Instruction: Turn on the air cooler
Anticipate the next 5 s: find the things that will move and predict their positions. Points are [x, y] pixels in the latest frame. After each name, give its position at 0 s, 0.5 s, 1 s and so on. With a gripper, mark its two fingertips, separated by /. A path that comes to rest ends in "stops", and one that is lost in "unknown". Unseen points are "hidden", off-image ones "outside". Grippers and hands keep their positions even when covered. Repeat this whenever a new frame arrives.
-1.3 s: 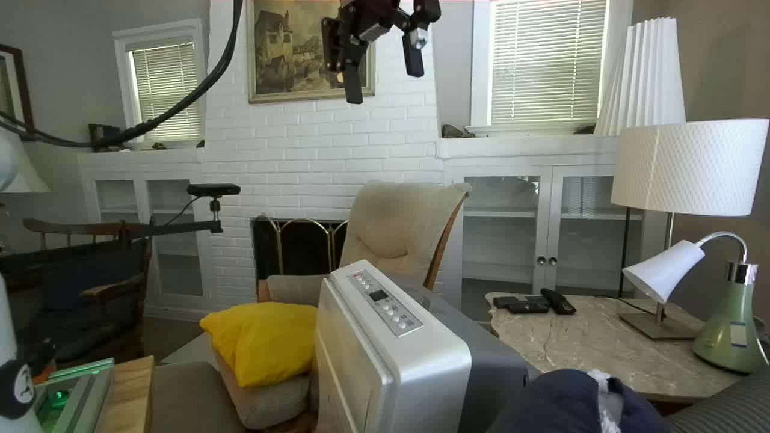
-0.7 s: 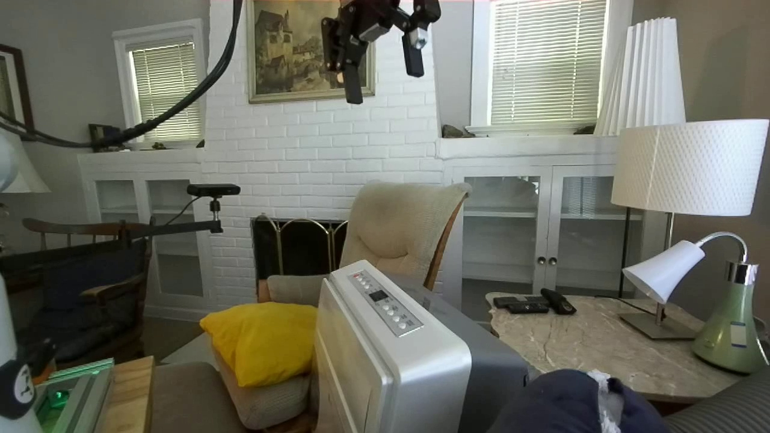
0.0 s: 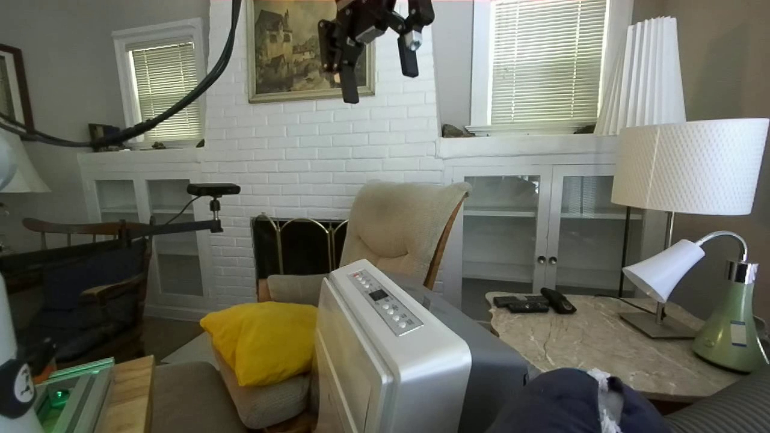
gripper: [410, 75]/[356, 102] [367, 78]/[323, 99] [344, 100]/[306, 113] [350, 138]/[314, 147] [347, 169]/[311, 174] [347, 179]/[311, 184] [348, 188]/[313, 192] [349, 215]/[328, 216] [339, 234]/[337, 234] [338, 252]/[338, 252] [345, 261]/[345, 261]

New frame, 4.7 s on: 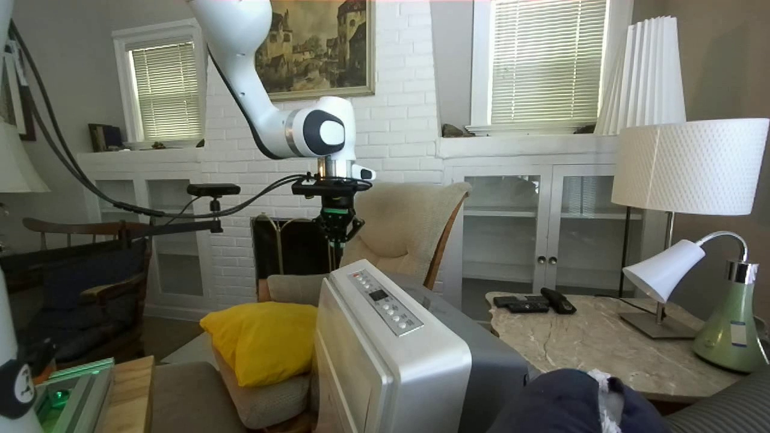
gripper: [339, 256]/[339, 256] [349, 260]/[348, 260] [353, 266]/[353, 266] [355, 271]/[354, 271] [356, 271]/[355, 271] [355, 273]/[354, 273] [355, 273]/[354, 273] [355, 259]/[354, 259] [343, 232]/[330, 230] [344, 199]/[314, 195] [343, 189]/[309, 185]

